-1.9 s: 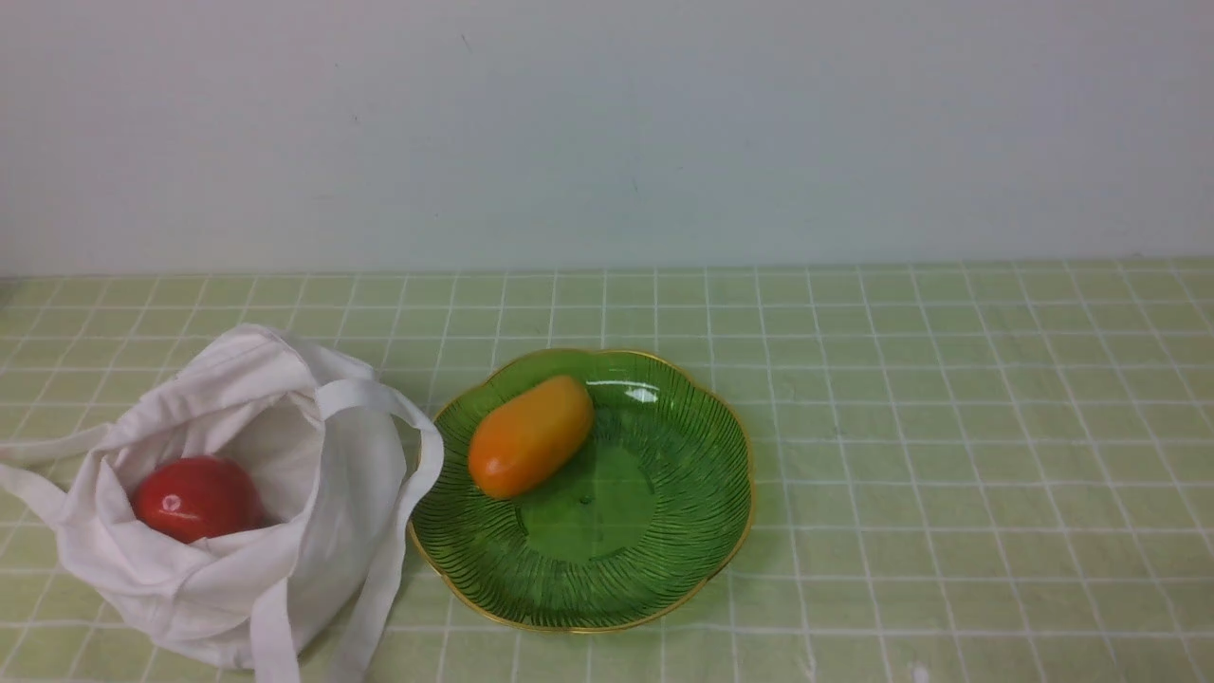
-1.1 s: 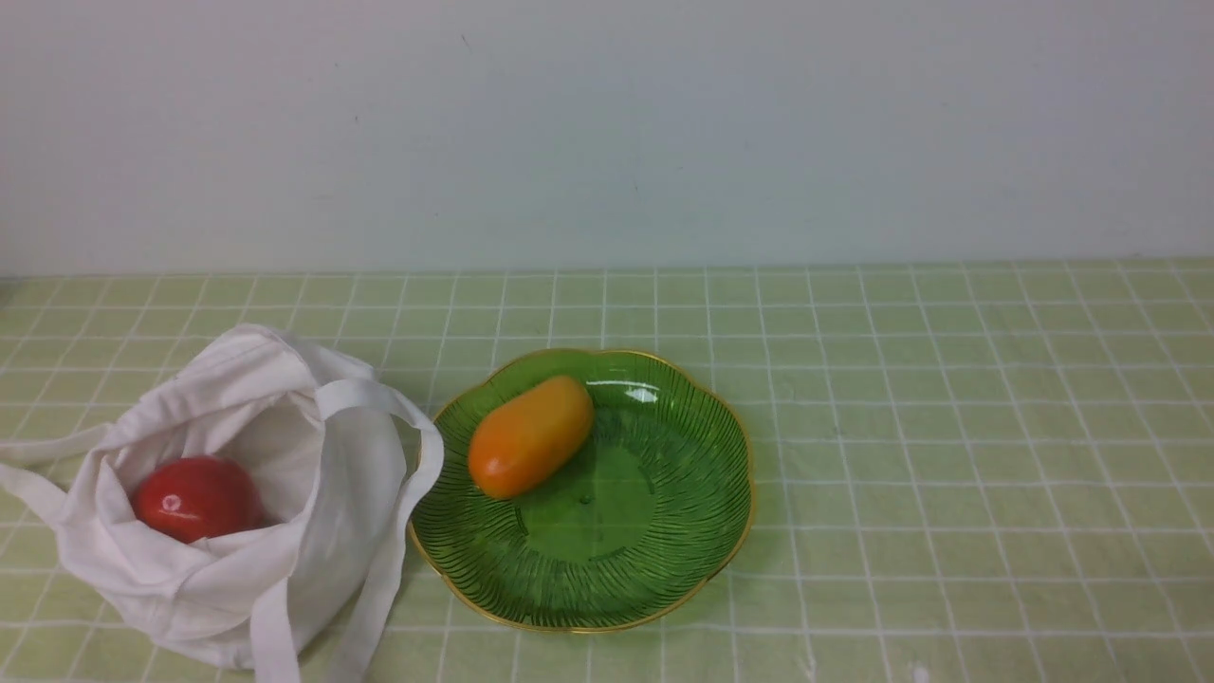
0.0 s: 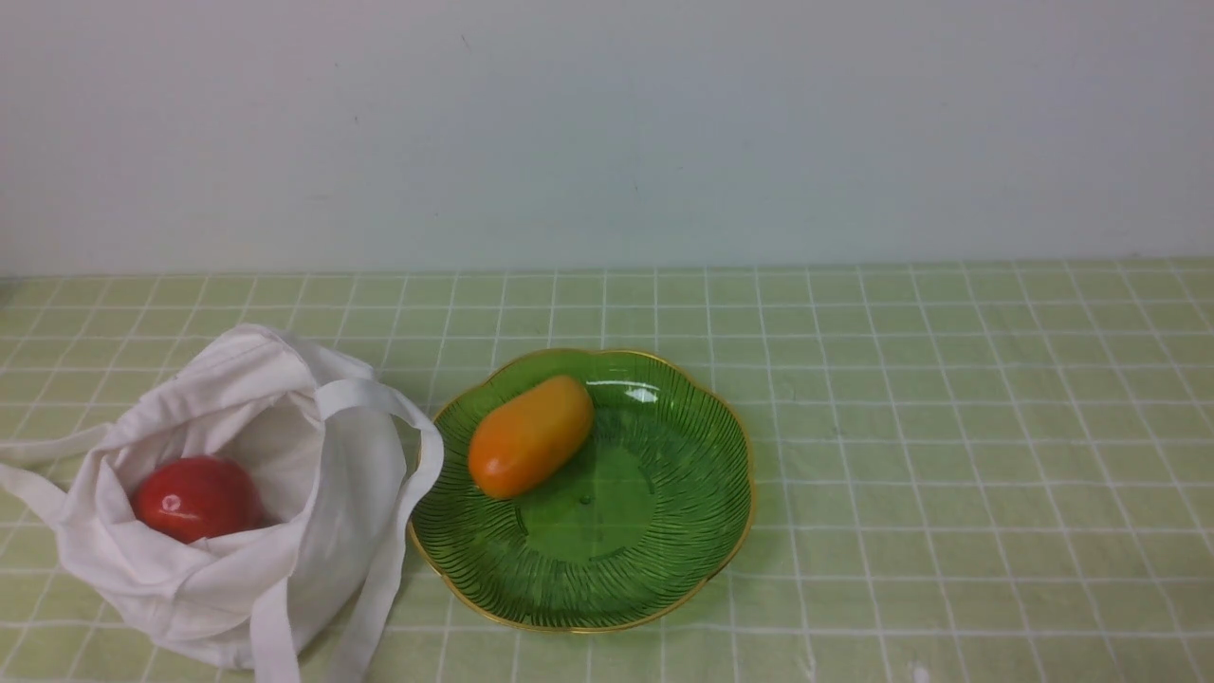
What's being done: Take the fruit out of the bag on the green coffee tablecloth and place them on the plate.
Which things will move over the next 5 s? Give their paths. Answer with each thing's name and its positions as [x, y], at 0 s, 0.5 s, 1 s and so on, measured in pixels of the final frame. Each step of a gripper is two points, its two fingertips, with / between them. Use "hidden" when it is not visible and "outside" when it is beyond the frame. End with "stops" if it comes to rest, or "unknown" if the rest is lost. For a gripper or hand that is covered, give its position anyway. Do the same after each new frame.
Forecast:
red apple: [195, 505] [195, 505] [195, 505] [195, 505] [200, 503] [208, 499] [207, 488] [178, 461] [351, 402] [512, 413] [598, 482]
robot's left gripper: outside outside [119, 491]/[119, 491] [129, 483]/[133, 483] [137, 472]/[226, 477] [166, 471]/[263, 490] [176, 457]/[258, 481] [137, 425]/[228, 449] [96, 252]/[211, 252] [519, 399]/[603, 431] [567, 430]/[647, 467]

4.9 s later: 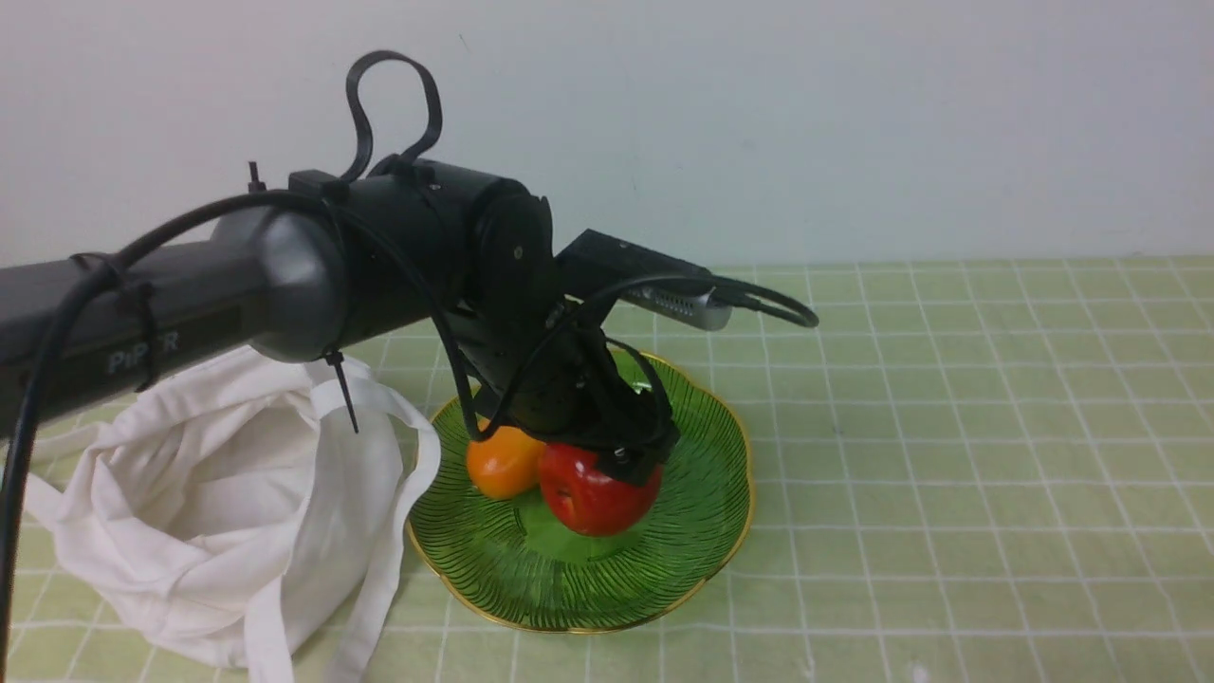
robot's left gripper: [565, 437]/[642, 473] [562, 423]/[653, 462] [586, 329]/[595, 333] [420, 353]/[420, 353] [265, 545]/[265, 545] [269, 636]/[269, 636] [269, 644]/[269, 644] [114, 673]/[114, 673] outside outside outside

